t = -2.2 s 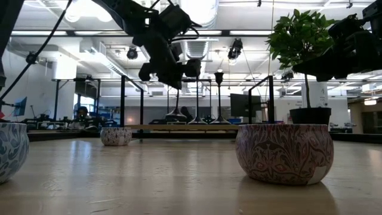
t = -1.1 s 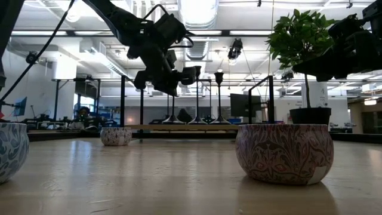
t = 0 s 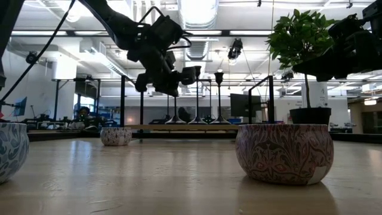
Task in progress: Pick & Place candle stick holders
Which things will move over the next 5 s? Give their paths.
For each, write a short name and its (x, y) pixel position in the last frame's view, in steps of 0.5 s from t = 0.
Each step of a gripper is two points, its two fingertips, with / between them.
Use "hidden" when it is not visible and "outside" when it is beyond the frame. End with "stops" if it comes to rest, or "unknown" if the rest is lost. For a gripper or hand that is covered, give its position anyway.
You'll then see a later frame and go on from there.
robot's left gripper: (178, 92)/(178, 92) (176, 94)/(180, 93) (175, 91)/(180, 91) (174, 85)/(181, 84) (168, 72)/(174, 70) (157, 19)/(158, 10) outside (86, 38)/(80, 34) (113, 76)/(103, 70) (114, 85)/(125, 76) (112, 89)/(127, 83)

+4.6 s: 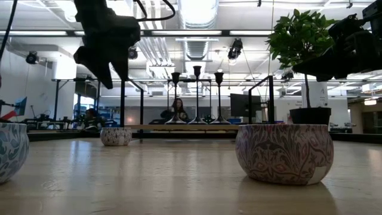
white speckled candle tin: (116, 136) (116, 136) (116, 136) (116, 136) (116, 136) (116, 136) (118, 137) (118, 137) (119, 137) (119, 137) (127, 128)
robot's left gripper: (115, 85)/(128, 76) (108, 93)/(124, 87) (107, 109)/(123, 107) (113, 118)/(130, 115) (114, 124)/(131, 124) (117, 133)/(134, 133) (119, 136)/(136, 137) (115, 136)/(129, 138) (117, 136)/(131, 137) (118, 136)/(130, 137) (126, 130)/(137, 129)

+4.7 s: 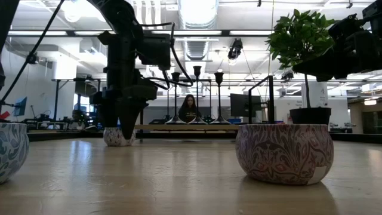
white speckled candle tin: (119, 137) (132, 122) (144, 106) (148, 101) (147, 102) (147, 105) (150, 109) (153, 111) (151, 113) (150, 114) (148, 117)
robot's left gripper: (118, 136)/(130, 136) (136, 122)/(145, 119) (143, 107)/(149, 104) (152, 103)/(153, 100) (152, 104)/(149, 101) (154, 104)/(149, 103) (155, 112)/(149, 111) (159, 111)/(155, 112) (156, 113)/(151, 113) (157, 112)/(150, 113) (151, 120)/(143, 121)

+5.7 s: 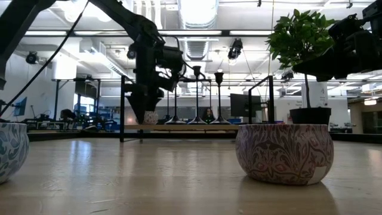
robot's left gripper: (153, 120)/(144, 122) (152, 120)/(144, 122) (153, 115)/(144, 116) (153, 110)/(146, 111) (155, 97)/(146, 96) (164, 33)/(160, 27) (140, 3)/outside (137, 7)/outside (144, 17)/outside (141, 32)/(142, 1) (116, 35)/(102, 2)

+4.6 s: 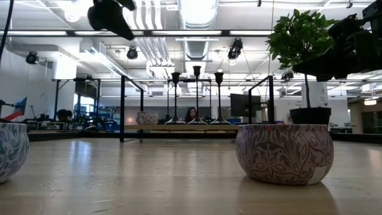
robot's left gripper: (135, 31)/(134, 2) (115, 37)/(101, 4) (81, 30)/outside (70, 60)/(97, 19) (16, 34)/outside (15, 47)/outside outside/(3, 26) outside outside outside outside

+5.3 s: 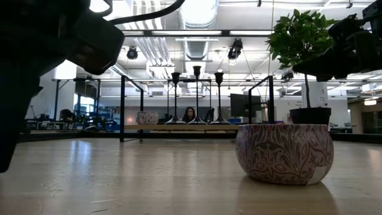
robot's left gripper: outside (2, 159)/outside (15, 113)/(24, 66) outside outside outside outside outside outside outside outside

